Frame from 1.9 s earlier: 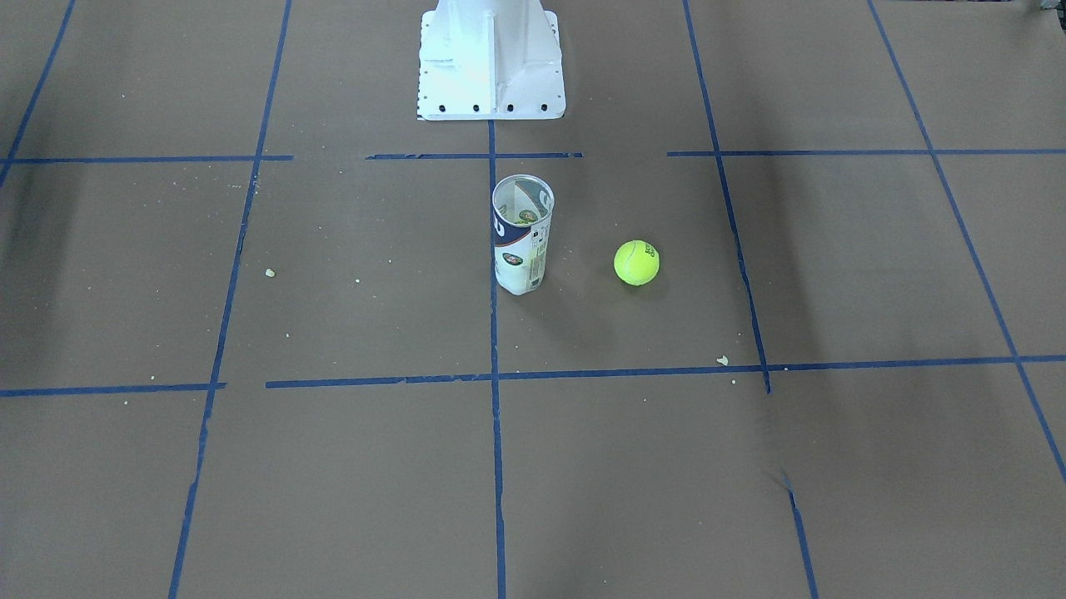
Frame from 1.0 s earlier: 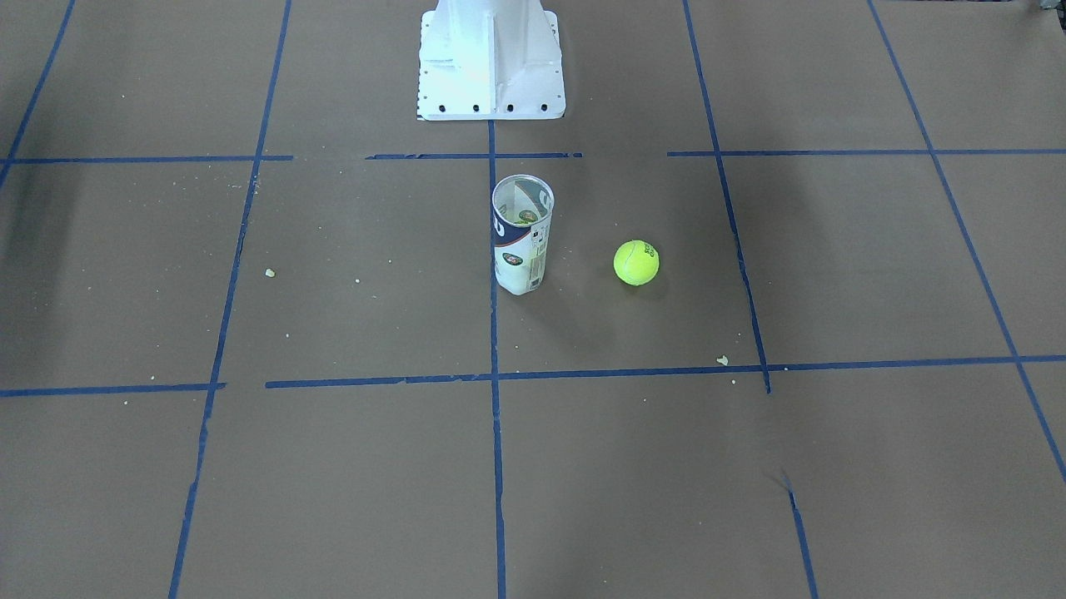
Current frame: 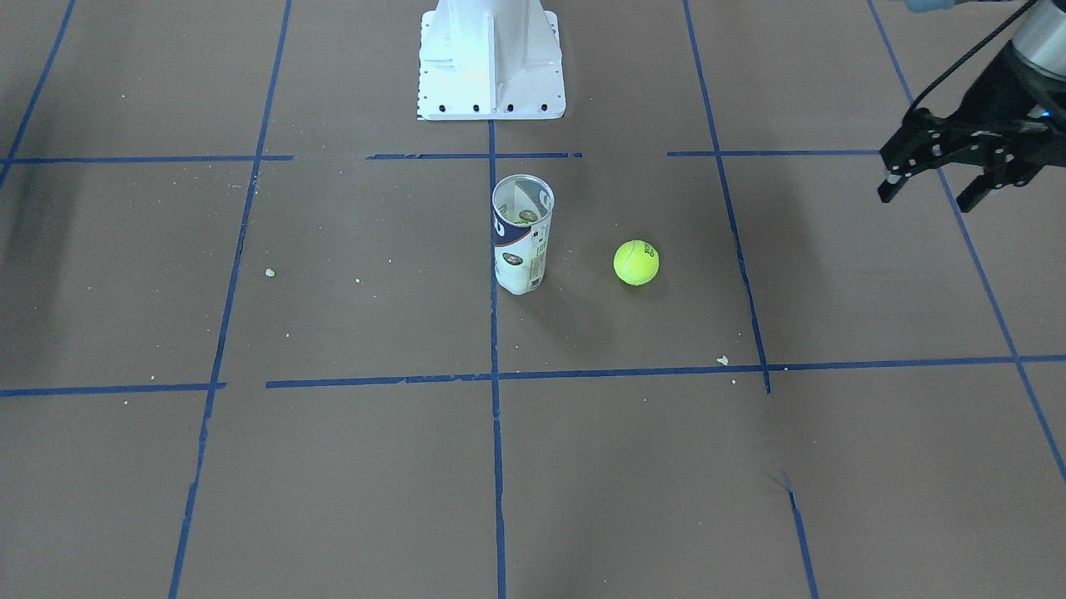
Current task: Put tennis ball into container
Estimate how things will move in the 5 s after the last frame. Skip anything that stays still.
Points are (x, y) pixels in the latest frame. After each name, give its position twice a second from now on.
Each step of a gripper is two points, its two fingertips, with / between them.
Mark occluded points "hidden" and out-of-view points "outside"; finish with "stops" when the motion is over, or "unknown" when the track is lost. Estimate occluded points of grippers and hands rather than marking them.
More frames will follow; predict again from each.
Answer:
yellow tennis ball: (636, 263) (636, 263) (636, 263) (636, 263) (636, 263) (636, 263) (636, 263) (648, 243) (674, 199) (677, 169) (618, 178)
black robot gripper: (884, 198)/(964, 208) (758, 234)/(825, 238) (642, 266)/(697, 266) (630, 267)/(682, 268) (617, 268)/(667, 270) (613, 266)/(660, 270) (614, 264)/(659, 267) (625, 244)/(672, 245) (647, 201)/(703, 200) (647, 172)/(710, 169) (589, 179)/(649, 177)

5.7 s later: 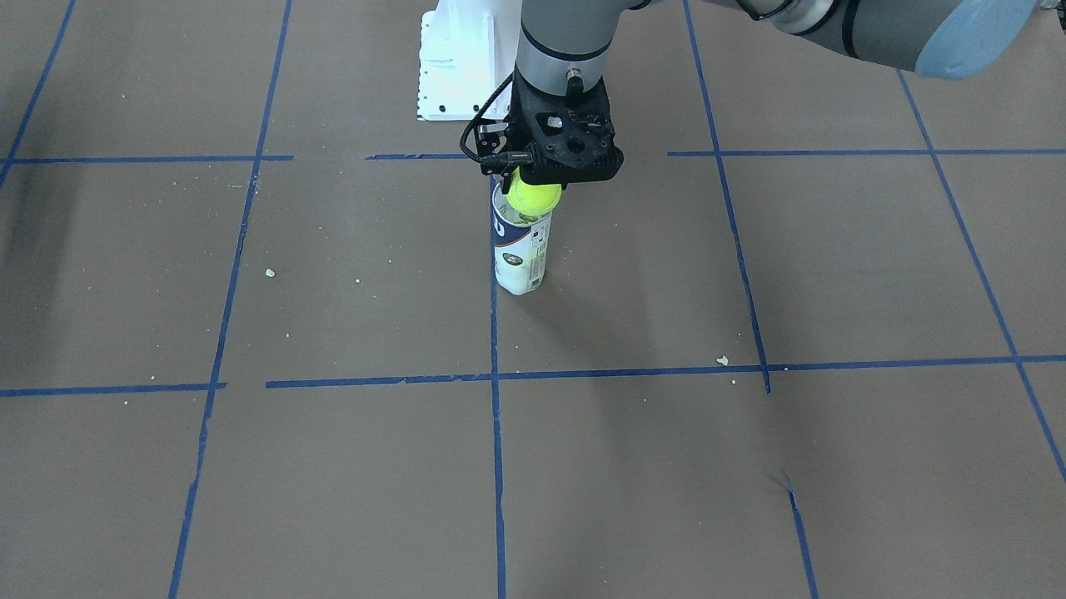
yellow tennis ball: (533, 191) (527, 204) (523, 211) stops
black robot gripper: (505, 190)/(561, 190) (498, 185)/(567, 184) (523, 186)/(603, 187) (604, 198)/(689, 206) (791, 225)/(883, 239) outside outside outside outside outside outside

